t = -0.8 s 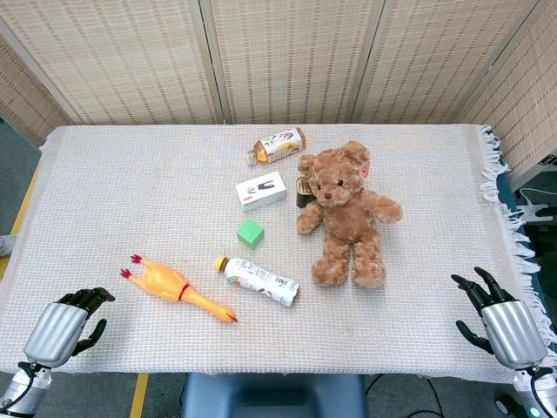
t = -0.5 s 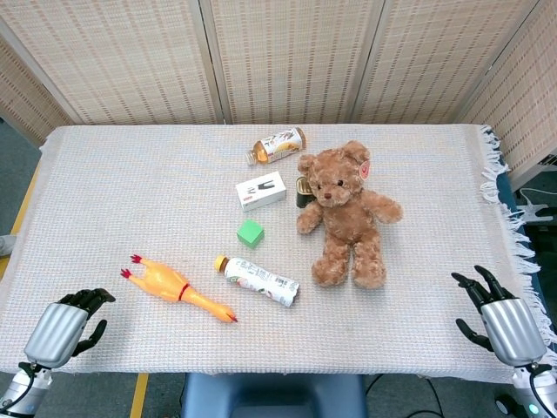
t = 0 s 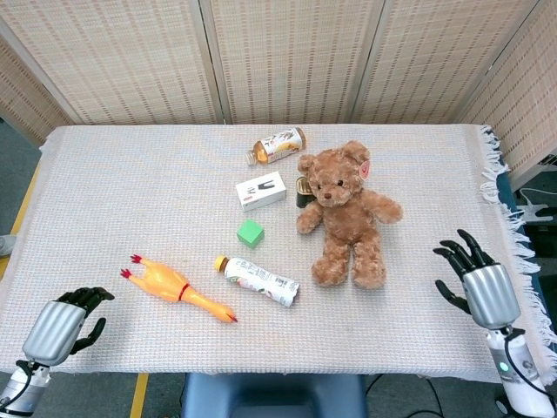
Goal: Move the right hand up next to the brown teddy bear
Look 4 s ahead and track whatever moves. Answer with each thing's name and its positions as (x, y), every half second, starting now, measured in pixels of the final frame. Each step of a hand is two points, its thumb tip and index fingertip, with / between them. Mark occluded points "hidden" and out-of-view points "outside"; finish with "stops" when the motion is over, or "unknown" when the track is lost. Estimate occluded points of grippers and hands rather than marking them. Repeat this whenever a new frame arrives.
right robot hand: (437, 282)/(434, 250) (417, 255)/(412, 223) (399, 232)/(393, 202) (391, 226)/(389, 202) (393, 223)/(396, 206) (393, 225)/(397, 210) (392, 227)/(395, 212) (389, 228)/(391, 208) (386, 230)/(386, 201)

